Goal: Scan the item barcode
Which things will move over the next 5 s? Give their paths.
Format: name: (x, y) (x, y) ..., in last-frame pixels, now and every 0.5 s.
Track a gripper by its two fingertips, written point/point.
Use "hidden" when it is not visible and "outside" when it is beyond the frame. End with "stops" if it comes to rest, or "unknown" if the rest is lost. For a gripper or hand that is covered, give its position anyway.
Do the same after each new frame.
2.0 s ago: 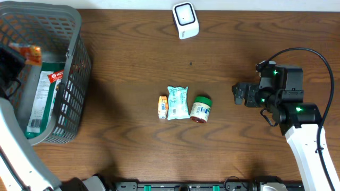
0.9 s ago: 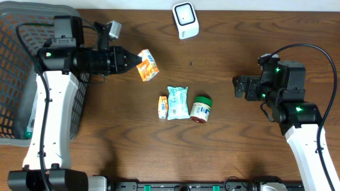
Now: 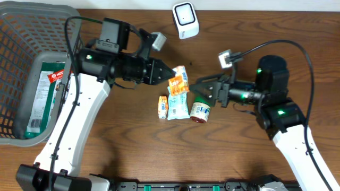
small orange carton: (178, 81) (183, 85) (190, 88) (222, 89) (229, 96) (229, 100) stops
robot's left gripper: (173, 74)/(174, 75) (178, 78)/(179, 78) (159, 66)/(174, 71) (145, 64)/(162, 66) (144, 66)/(161, 68) (144, 66)/(161, 68) (139, 67)/(157, 68) (48, 44)/(67, 32) (28, 65)/(41, 50) (45, 76)/(57, 63) (53, 78)/(66, 67)
robot's right gripper: (190, 88)/(196, 82) (182, 88)/(186, 86) (192, 90)/(193, 89) (221, 93)/(222, 93) (229, 95)/(230, 95) (218, 101)/(234, 100) (217, 90)/(243, 87) (227, 76)/(253, 76) stops

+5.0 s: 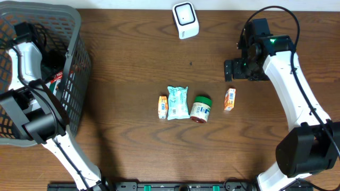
grey plastic basket: (40, 72) (40, 72) (40, 72) (40, 72) (40, 72) (40, 72) (40, 72) (40, 72) (42, 72) (45, 71) (48, 69)
green and white flat package: (50, 99) (50, 99) (50, 98) (49, 97) (49, 97) (49, 97) (53, 99) (56, 100) (61, 99) (67, 98) (73, 94)
red coffee stick sachet: (66, 73) (65, 73) (61, 67) (59, 79) (60, 99) (60, 103) (66, 105) (70, 107) (75, 107) (80, 105) (87, 98)
robot's left gripper: (53, 78)/(66, 67) (60, 76)/(61, 75) (47, 73)/(48, 72) (40, 86)/(41, 85) (34, 99)/(49, 80) (33, 97)/(53, 82) (42, 104)/(60, 91) (55, 106)/(69, 91) (51, 107)/(67, 93) (58, 105)/(74, 93) (81, 95)/(83, 94)

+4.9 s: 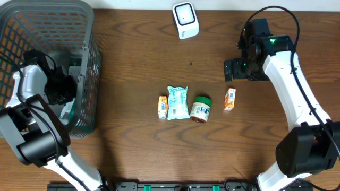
grey plastic basket: (49, 69) (47, 67) (42, 68) stops
green and white flat package: (73, 95) (72, 89) (66, 88) (65, 87) (65, 87) (66, 88) (65, 85) (63, 68) (74, 56) (139, 73) (148, 84)
red coffee stick sachet: (86, 102) (91, 85) hidden hidden hidden (79, 95) (75, 90) (72, 67) (82, 54) (148, 83) (155, 92)
robot's left gripper: (75, 98)/(81, 95) (81, 83)/(81, 82) (70, 87)/(77, 74) (62, 86)/(79, 75) (67, 92)/(86, 84) (71, 93)/(78, 91) (70, 88)/(72, 88) (24, 49)/(27, 47) (82, 43)/(85, 43) (150, 77)/(152, 78) (150, 90)/(152, 90)

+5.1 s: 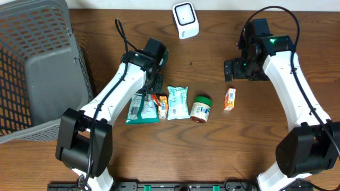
grey plastic basket: (42, 68) (42, 68) (42, 68) (41, 69) (36, 74) (34, 75) stops
green and white flat package: (147, 86) (131, 91) (127, 91) stops
robot's left gripper: (148, 89)/(150, 90) (136, 88)/(153, 90) (127, 79)/(147, 80) (98, 99)/(121, 98) (67, 106)/(91, 100) (73, 101)/(95, 91) (101, 96)/(124, 88) (116, 93)/(118, 93) (113, 97)/(125, 94) (108, 99)/(132, 92) (108, 99)/(132, 92)
robot's right gripper: (227, 76)/(253, 76) (227, 76)/(253, 76) (227, 76)/(253, 76) (227, 76)/(253, 76) (227, 76)/(253, 76) (227, 76)/(253, 76) (227, 76)/(253, 76) (224, 66)/(250, 66) (225, 74)/(241, 75) (221, 81)/(247, 84) (221, 89)/(240, 92)

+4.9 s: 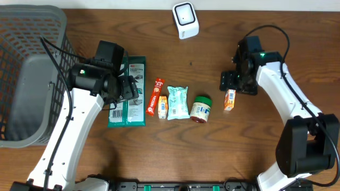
jar with green lid: (201, 109) (201, 109) (201, 109) (201, 109) (201, 109) (201, 109) (200, 104) (202, 80) (205, 72) (205, 68) (208, 66)
robot's right gripper: (221, 88)/(240, 91) (219, 85)/(236, 89) (195, 77)/(216, 80) (192, 89)/(213, 94) (195, 98)/(214, 104) (195, 99)/(212, 105) (194, 100)/(208, 103) (199, 82)/(214, 83) (199, 79)/(215, 80) (213, 61)/(233, 66) (214, 43)/(238, 46)

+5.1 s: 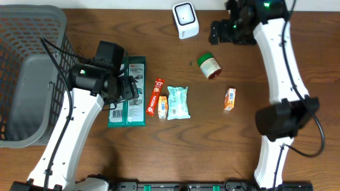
jar with green lid: (209, 66) (206, 68) (206, 67) (207, 67) (205, 68) (205, 68) (204, 71) (209, 70) (215, 67) (219, 75) (214, 89)
robot's right gripper: (210, 40)/(236, 41) (199, 57)/(218, 52) (193, 61)/(210, 54) (196, 65)/(210, 59) (195, 65)/(209, 59) (194, 65)/(209, 59) (195, 69)/(205, 63) (199, 61)/(212, 57) (205, 60)/(221, 57) (209, 65)/(226, 63) (205, 84)/(219, 83)

